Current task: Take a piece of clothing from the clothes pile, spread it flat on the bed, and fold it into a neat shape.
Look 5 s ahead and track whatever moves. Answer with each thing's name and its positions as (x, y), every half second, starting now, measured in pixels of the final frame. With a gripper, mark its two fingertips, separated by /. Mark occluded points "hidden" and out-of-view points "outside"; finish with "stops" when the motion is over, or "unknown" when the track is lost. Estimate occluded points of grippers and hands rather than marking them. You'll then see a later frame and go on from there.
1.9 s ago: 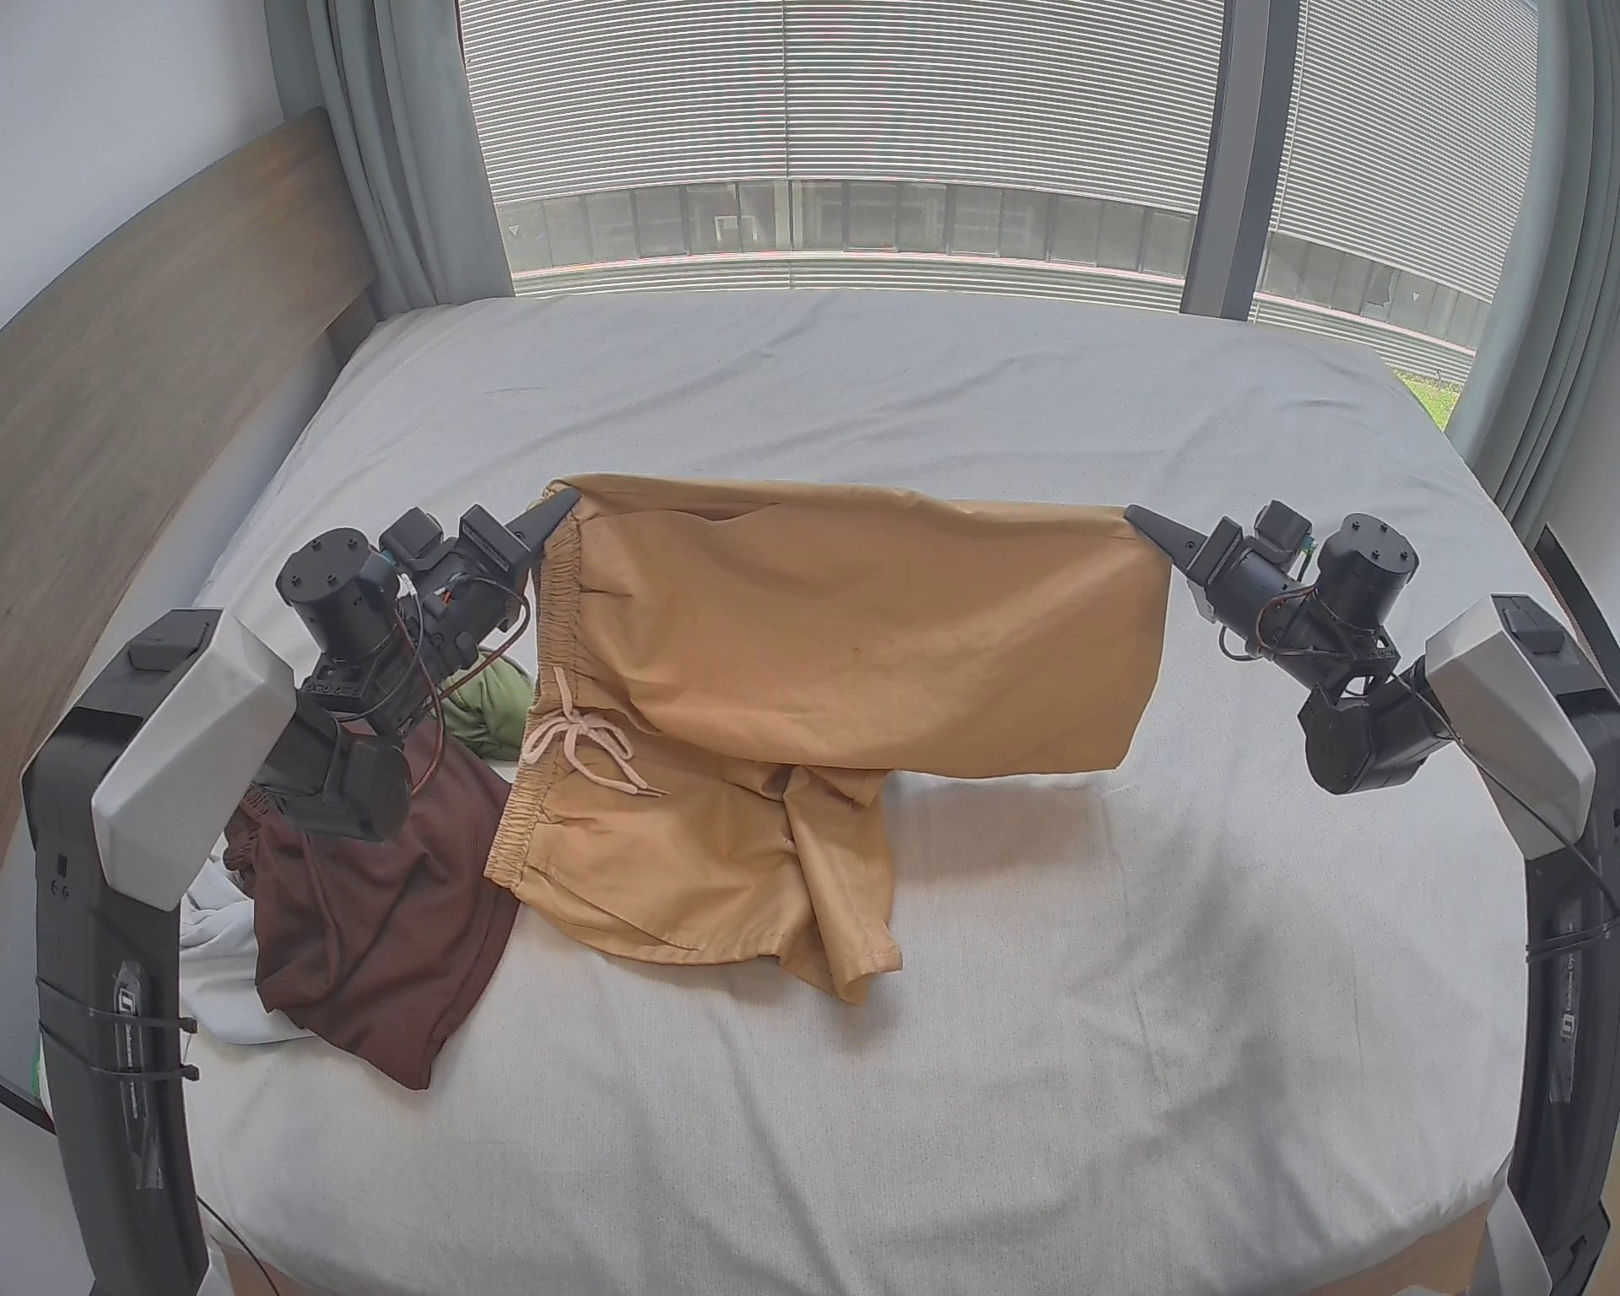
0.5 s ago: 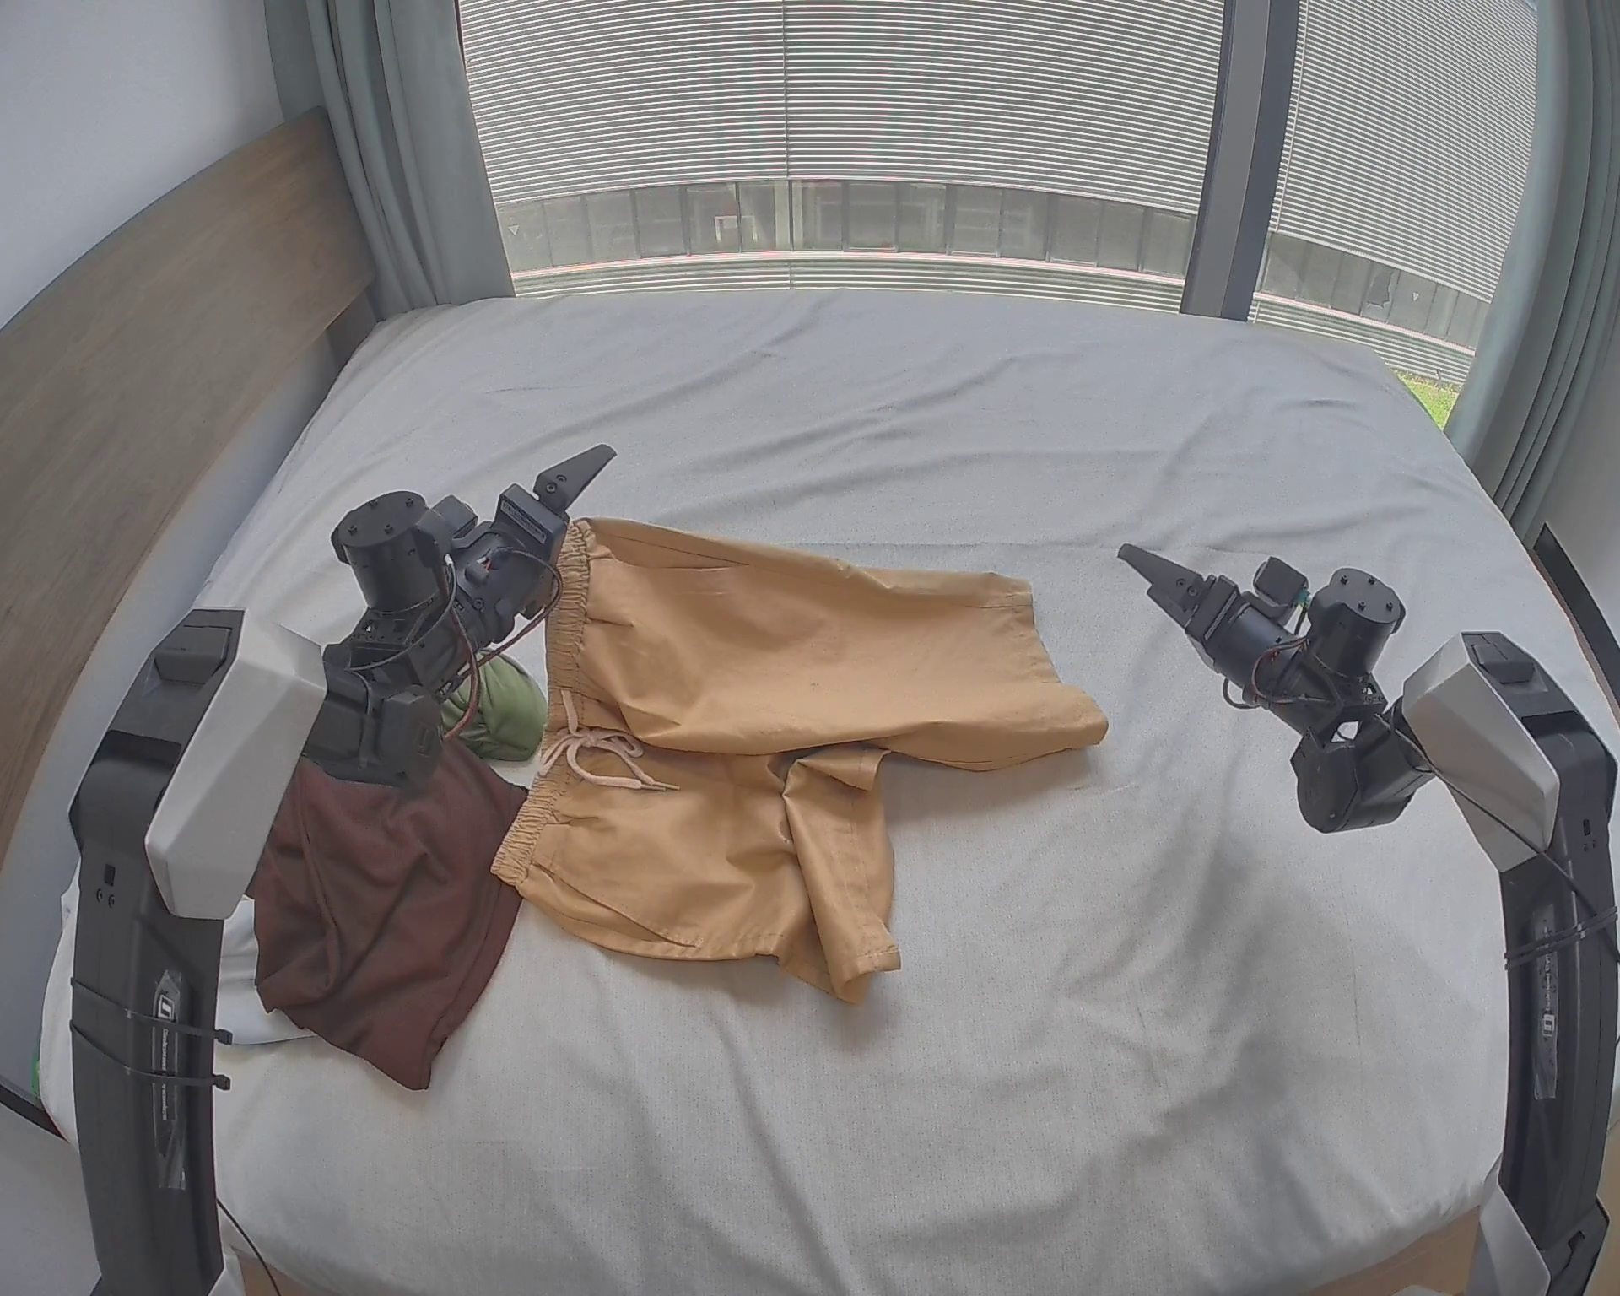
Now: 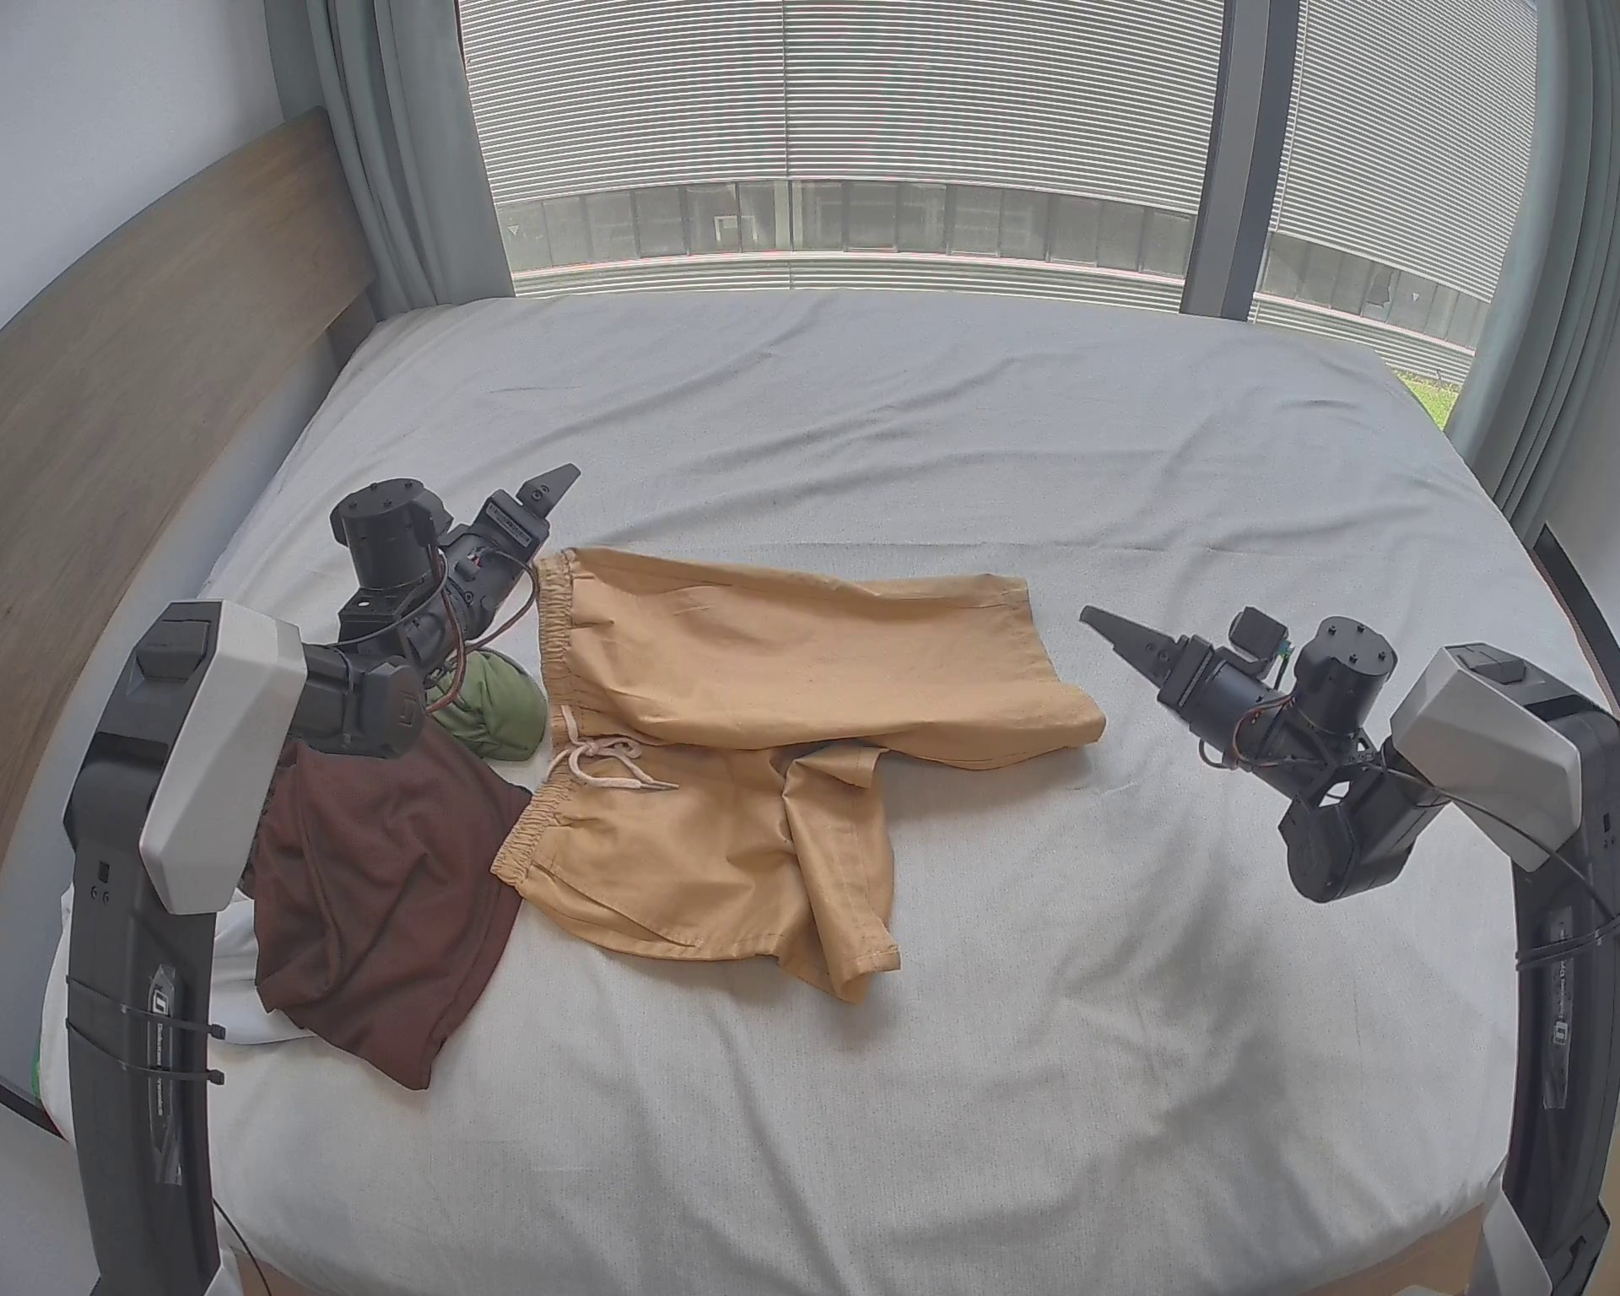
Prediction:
robot's left gripper: (523, 546)/(571, 474) (519, 616)/(573, 544) (531, 694)/(575, 634) (533, 710)/(577, 652) (535, 713)/(578, 656) (537, 707)/(579, 652) (538, 705)/(578, 647) (534, 695)/(572, 636) (533, 689)/(570, 630) stops
robot's right gripper: (1090, 608)/(1122, 639) (999, 700)/(1040, 718) (897, 797)/(945, 805) (851, 901)/(905, 904) (832, 921)/(885, 932) (827, 874)/(869, 900) (818, 866)/(859, 894) (819, 812)/(863, 852) (799, 818)/(844, 856) (791, 816)/(831, 848) (828, 834)/(831, 836)

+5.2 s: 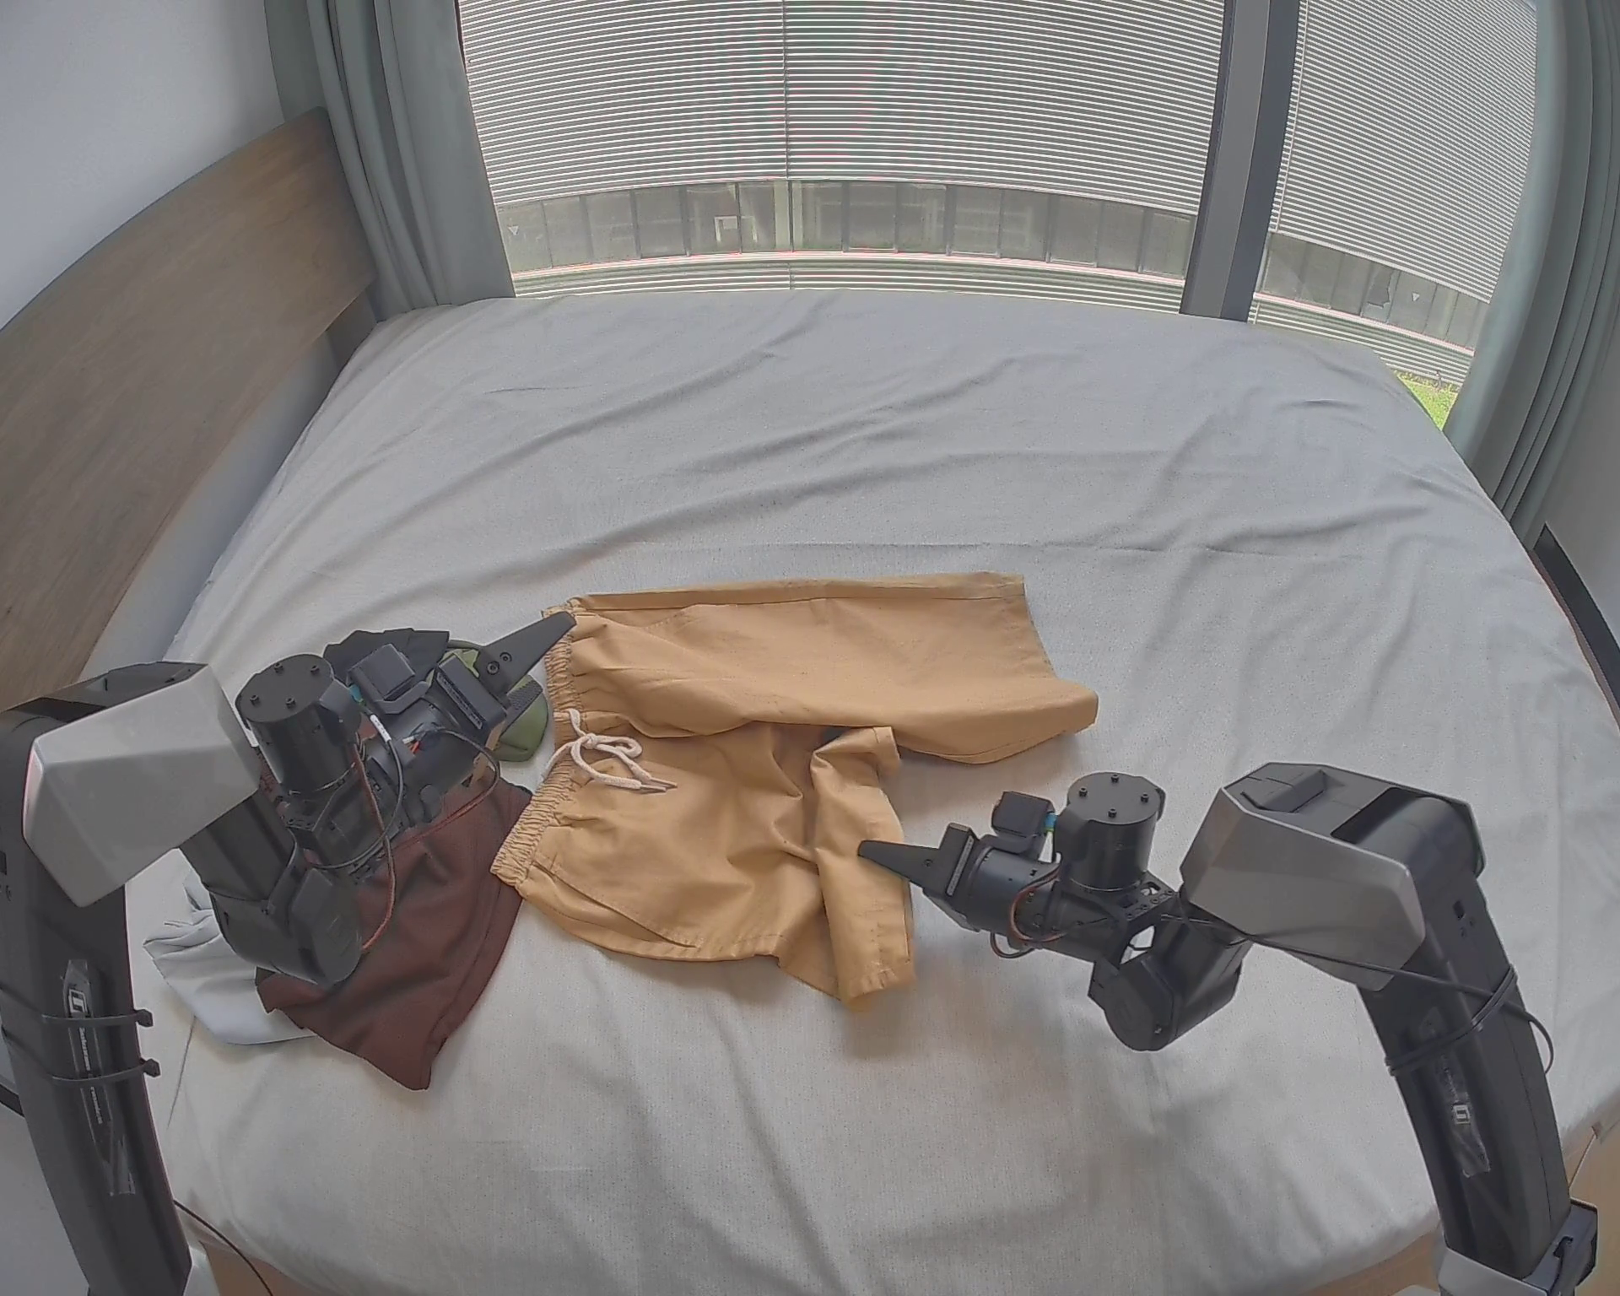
tan drawstring shorts: (772, 757) (807, 780) (815, 785) (819, 796) stops
robot's left gripper: (533, 683)/(566, 621) (537, 684)/(570, 622) (539, 687)/(573, 625) (540, 692)/(573, 630) (540, 693)/(573, 631) (540, 693)/(573, 631) (540, 691)/(573, 629) (540, 690)/(574, 629) (544, 695)/(578, 634) (546, 699)/(580, 638) (528, 722)/(571, 668)
robot's right gripper: (862, 841)/(864, 843) (1011, 820)/(1013, 821) (1082, 835)/(1085, 837) (1081, 899)/(1084, 900) (1076, 917)/(1083, 922) (1073, 824)/(1121, 852) (1044, 785)/(1092, 820) (1051, 808)/(1061, 814) (1078, 779)/(1081, 781) (1108, 760)/(1110, 762) (1095, 728)/(1134, 759)

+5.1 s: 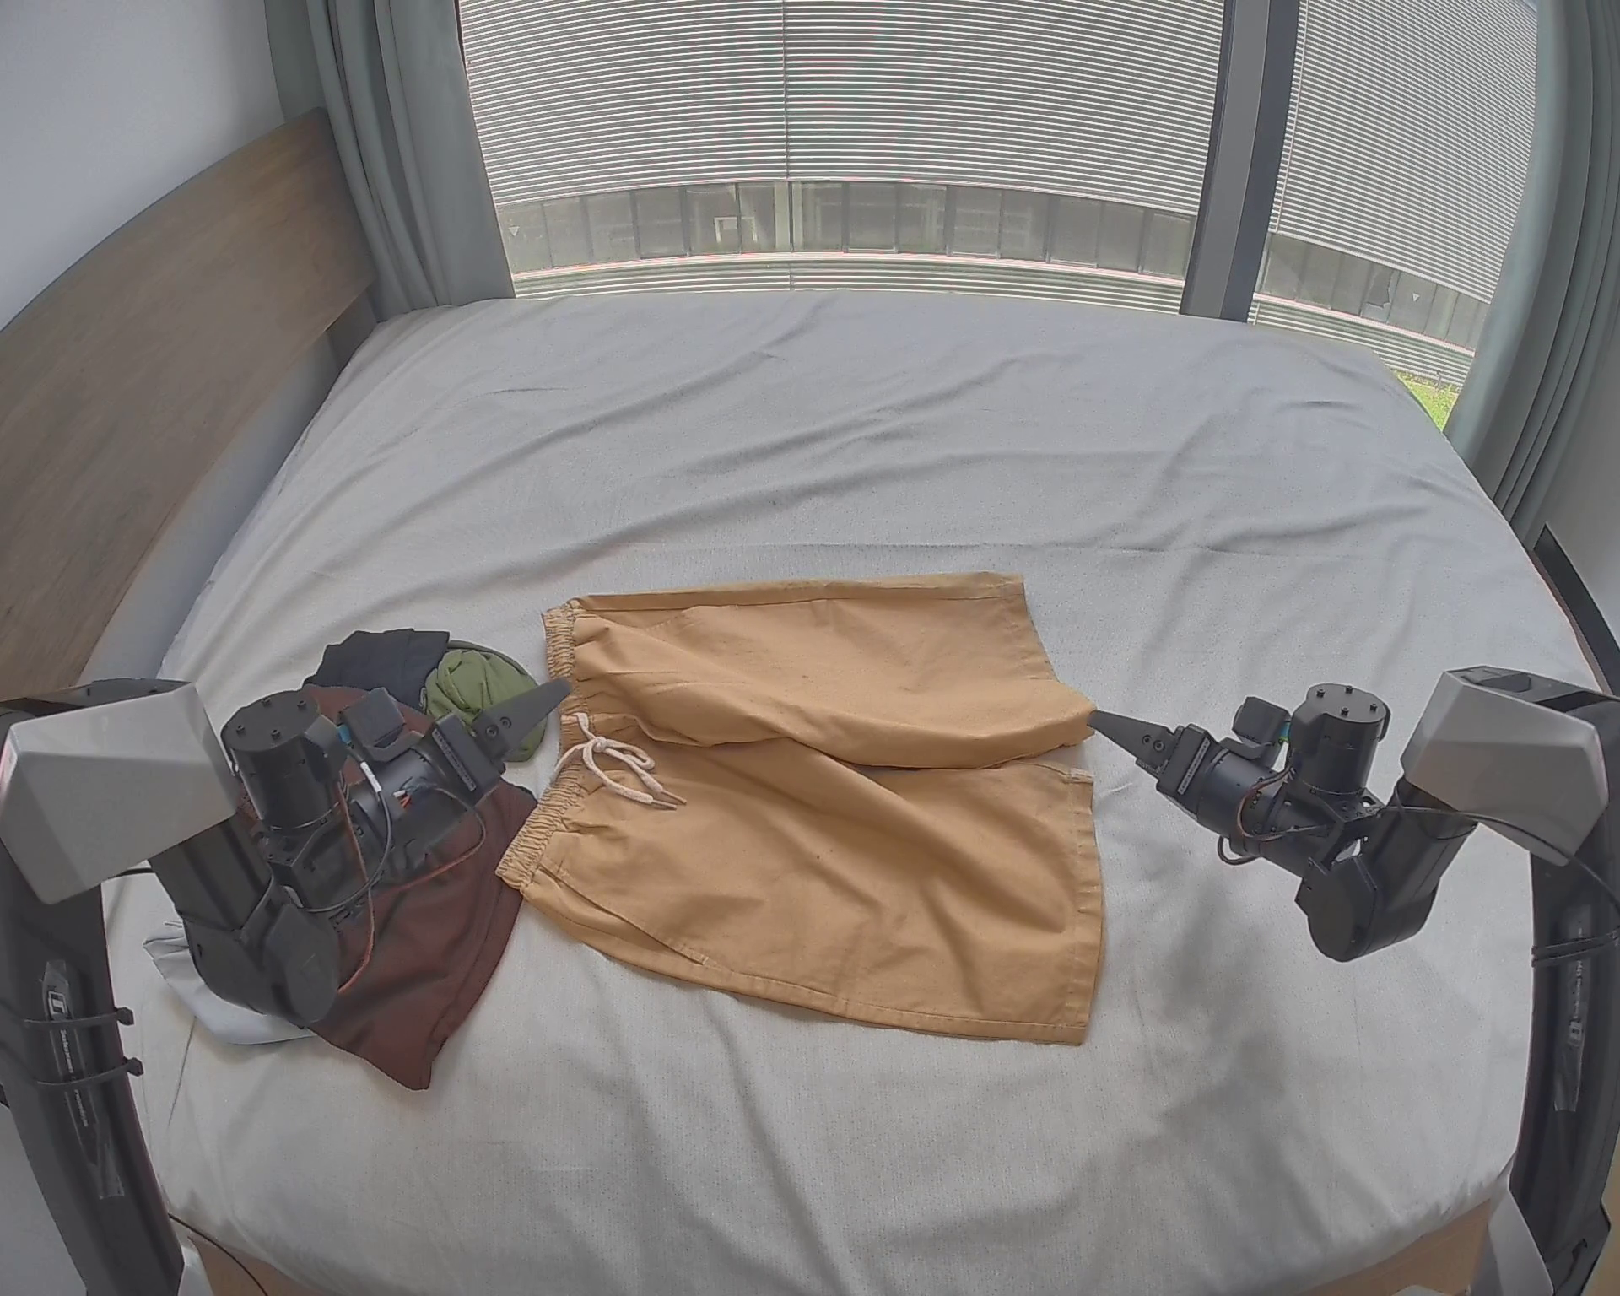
robot's left gripper: (514, 733)/(562, 683) (454, 840)/(519, 807) (478, 870)/(543, 839) (500, 875)/(565, 845) (494, 870)/(561, 839) (509, 866)/(576, 836) (540, 856)/(544, 854) stops
robot's right gripper: (1094, 714)/(1142, 752) (1103, 708)/(1152, 745) (1106, 698)/(1155, 734) (1109, 696)/(1157, 733) (1111, 696)/(1158, 732) (1108, 703)/(1155, 738) (1101, 726)/(1151, 759) (1059, 895)/(1126, 908) (1042, 965)/(1112, 976) (1014, 989)/(1086, 994) (1008, 1019)/(1077, 1022)

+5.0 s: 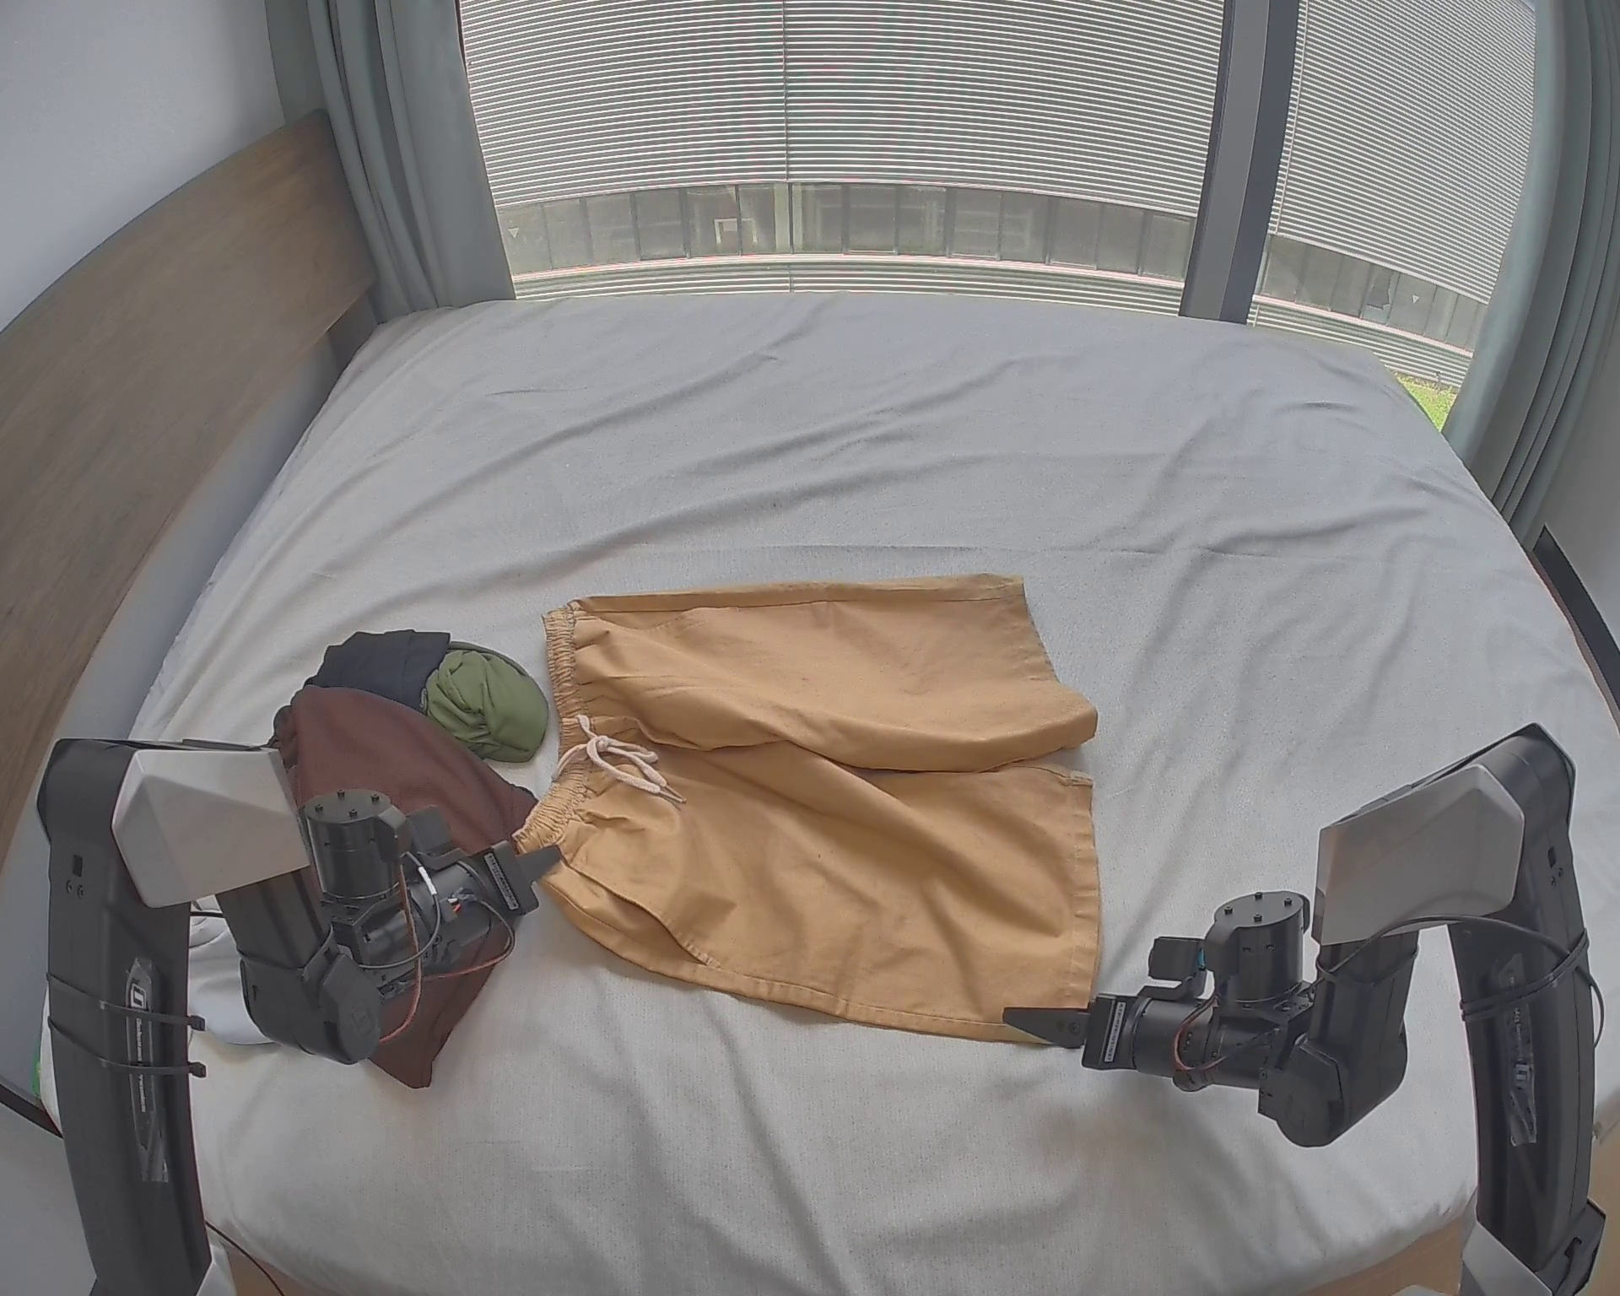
tan drawstring shorts: (823, 802) (824, 803) (824, 804) (827, 810) (834, 836) (841, 865) (842, 879) (837, 860) (833, 840) (834, 820) (836, 800)
robot's left gripper: (551, 850)/(556, 849) (551, 852)/(556, 850) (552, 854)/(557, 852) (555, 897)/(560, 895) (539, 963)/(544, 962) (541, 1017)/(547, 1017) (539, 1057)/(545, 1058) (546, 1043)/(552, 1045) (546, 972)/(552, 972) (557, 926)/(563, 926) (551, 902)/(557, 901)
robot's right gripper: (1008, 1019)/(1077, 1022) (1031, 1031)/(1067, 1033) (1050, 1032)/(1055, 1032) (1107, 1019)/(1112, 1020) (1147, 1052)/(1151, 1051) (1173, 1085)/(1177, 1084) (1181, 1095)/(1185, 1094) (1174, 1066)/(1178, 1065) (1178, 941)/(1181, 940) (1171, 877)/(1175, 877) (1172, 770)/(1176, 770)

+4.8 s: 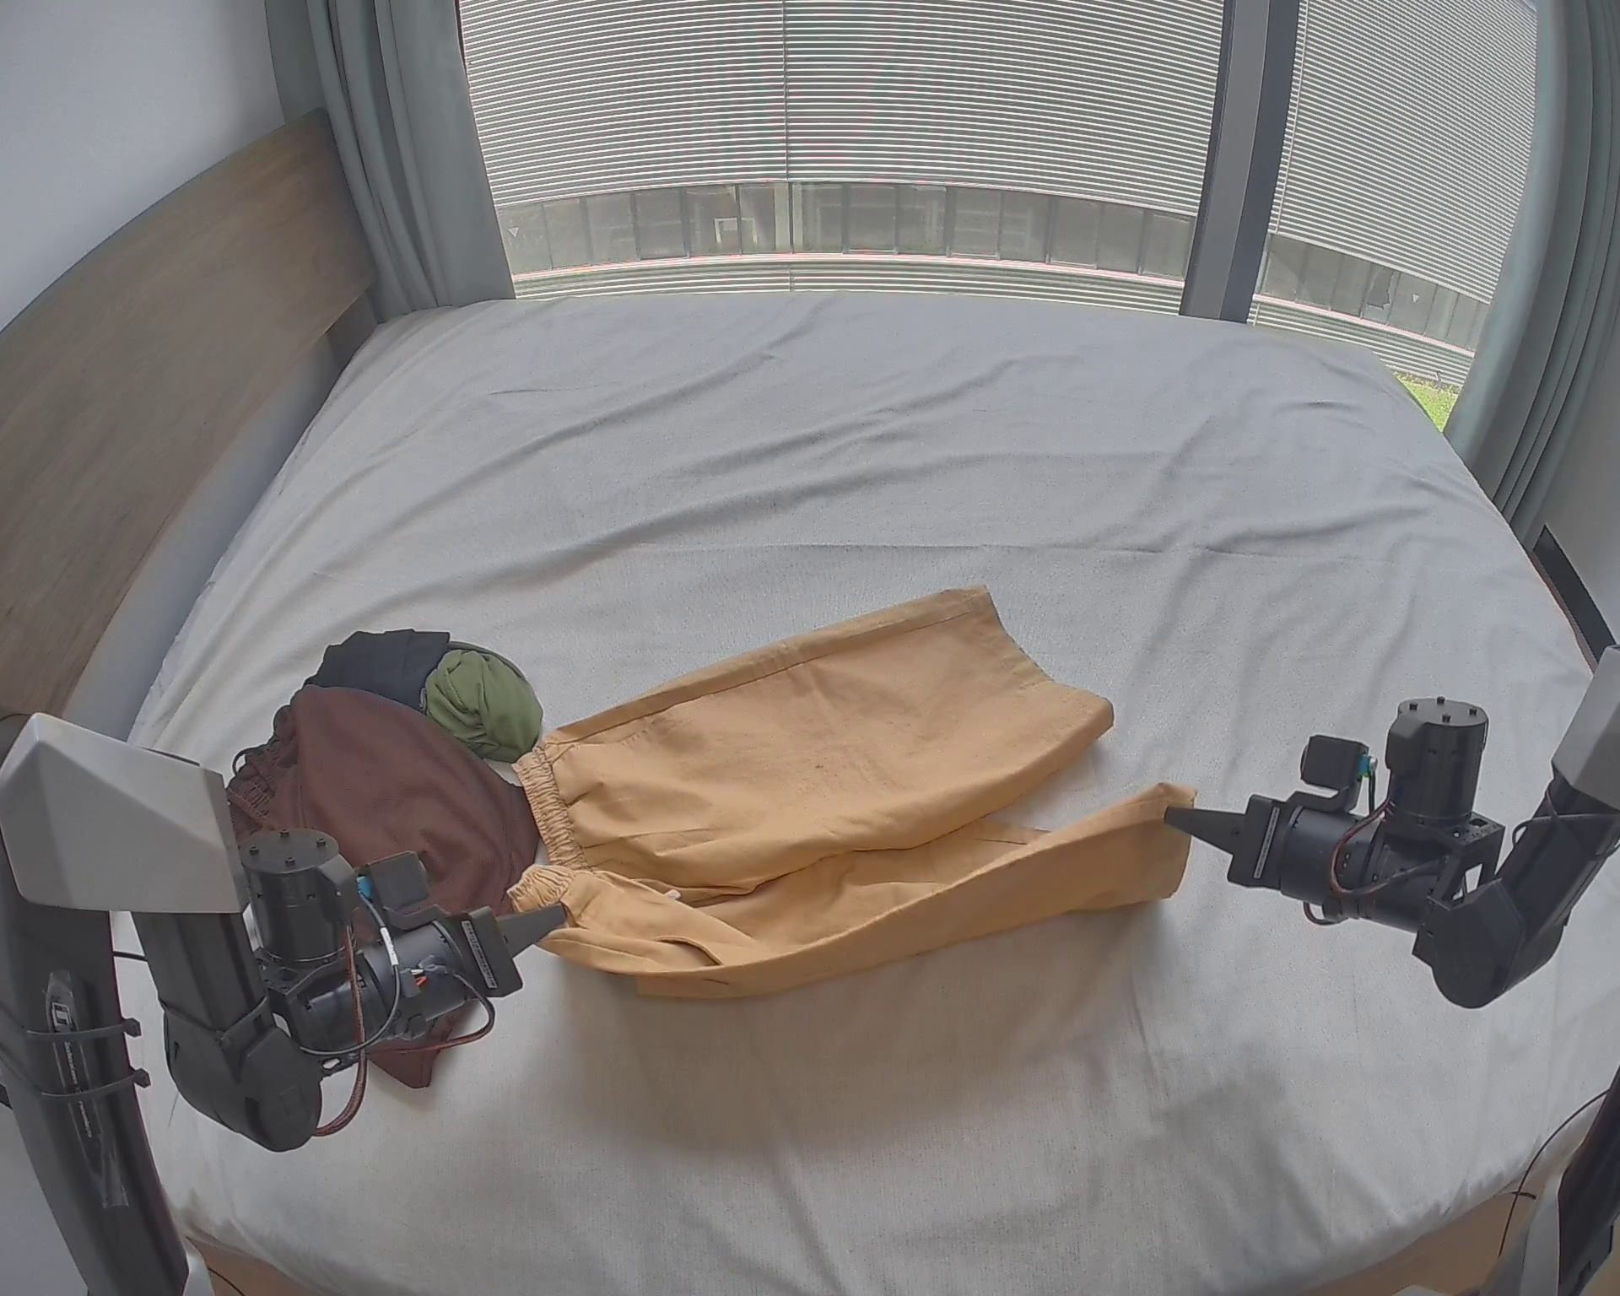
tan drawstring shorts: (835, 807) (838, 790) (844, 772) (845, 758) (839, 749) (834, 743) (829, 744) (825, 747) (810, 753) (795, 759) (795, 744)
robot's left gripper: (554, 910)/(559, 909) (546, 891)/(552, 889) (535, 861)/(540, 859) (524, 823)/(529, 819) (513, 800)/(518, 796) (515, 797)/(519, 793) (520, 775)/(524, 771) (516, 770)/(520, 766) (514, 764)/(518, 760) (503, 780)/(541, 743) (488, 781)/(543, 724)
robot's right gripper: (1171, 812)/(1175, 813) (1169, 710)/(1172, 712) (1158, 609)/(1162, 610) (1131, 555)/(1134, 557) (1090, 527)/(1093, 529) (1075, 506)/(1078, 508) (1059, 510)/(1061, 512) (1025, 525)/(1028, 526) (1012, 599)/(1015, 601) (1001, 588)/(1029, 602) (992, 554)/(1059, 592)

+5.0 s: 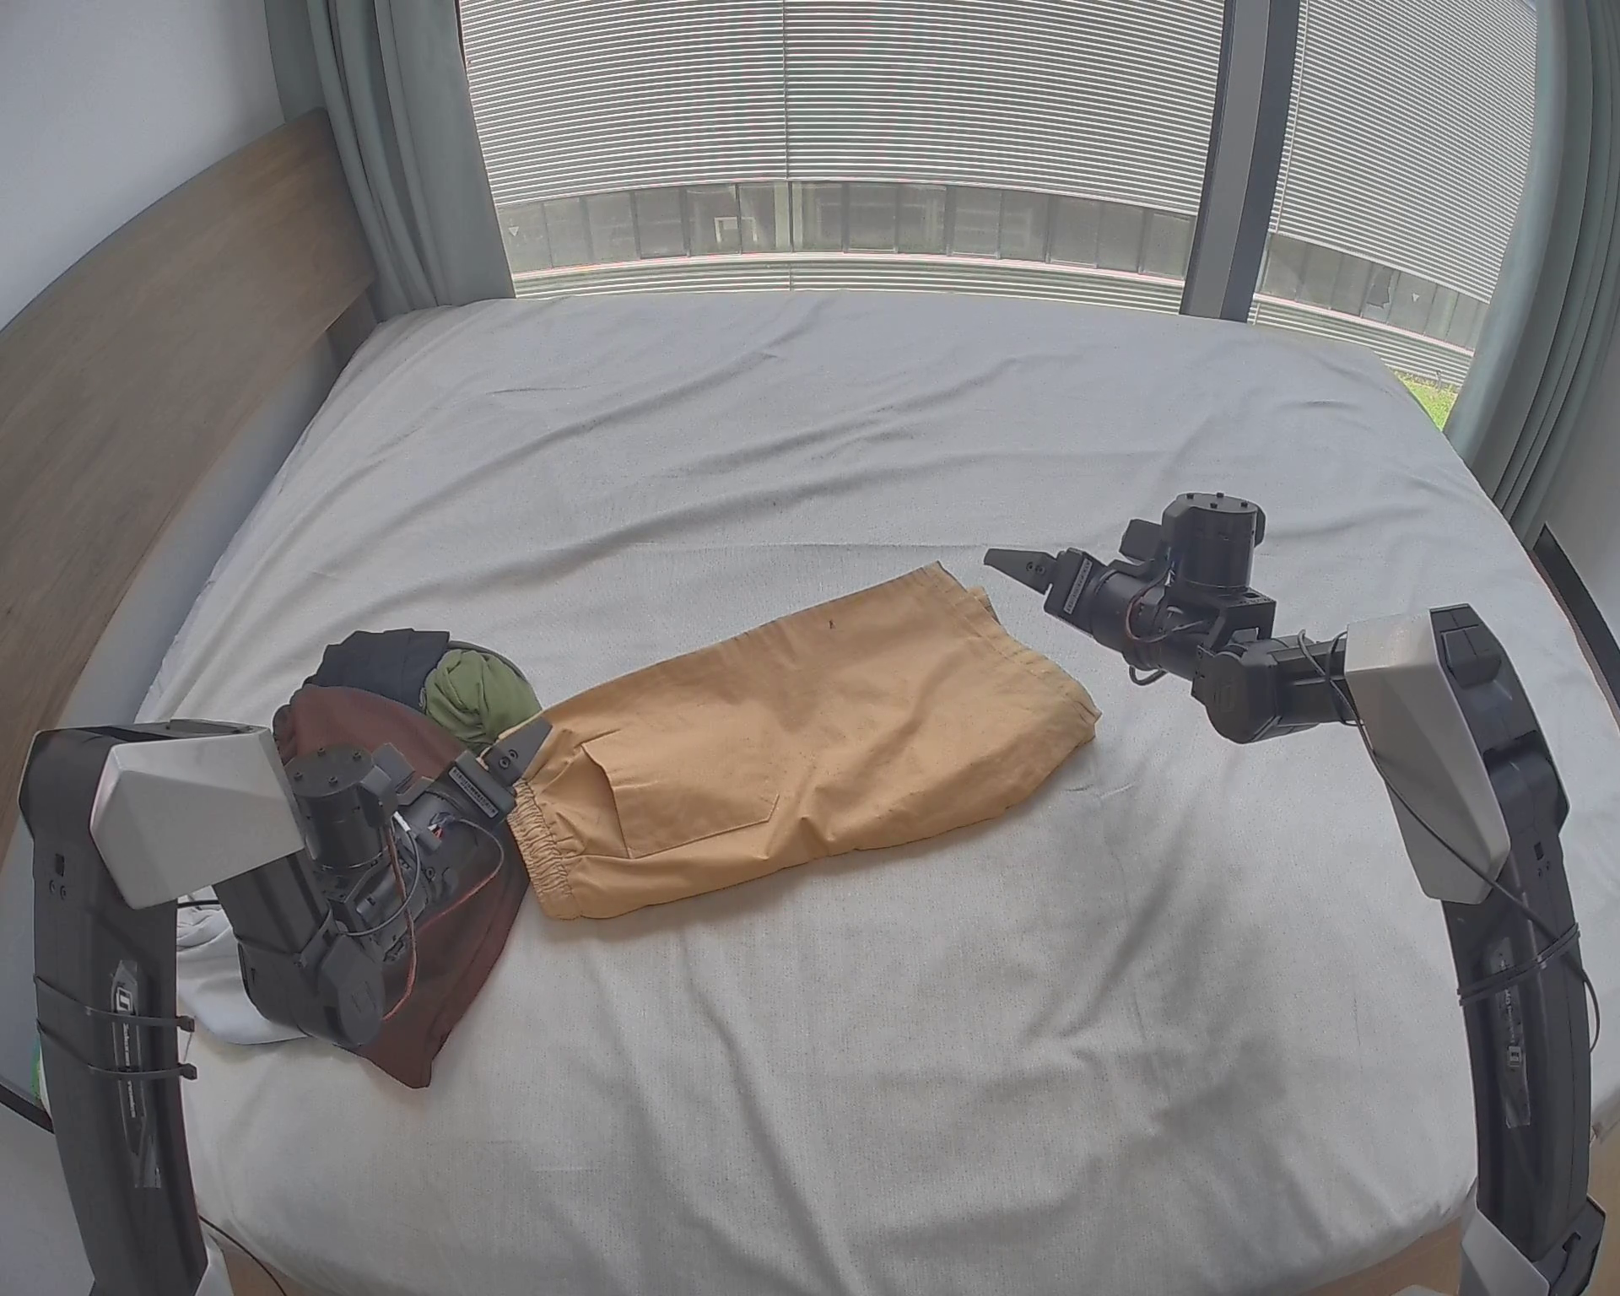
tan drawstring shorts: (795, 744) (795, 744) (795, 744) (795, 744) (795, 744) (795, 744) (830, 778) (865, 811) (898, 843) (914, 863) (914, 863)
robot's left gripper: (488, 781)/(543, 724) (512, 783)/(571, 726) (529, 794)/(597, 746) (530, 801)/(606, 761) (529, 802)/(604, 761) (529, 804)/(604, 763) (528, 804)/(603, 764) (528, 808)/(603, 768) (533, 814)/(609, 774) (563, 857)/(642, 821) (577, 890)/(658, 857)
robot's right gripper: (992, 554)/(1059, 592) (1051, 633)/(1119, 673) (1046, 701)/(1114, 739) (1020, 718)/(1088, 757) (970, 705)/(1033, 748) (956, 712)/(1012, 753) (986, 760)/(990, 762) (1036, 819)/(1040, 821) (1100, 882)/(1104, 884) (1101, 906)/(1137, 918) (1068, 972)/(1146, 990)

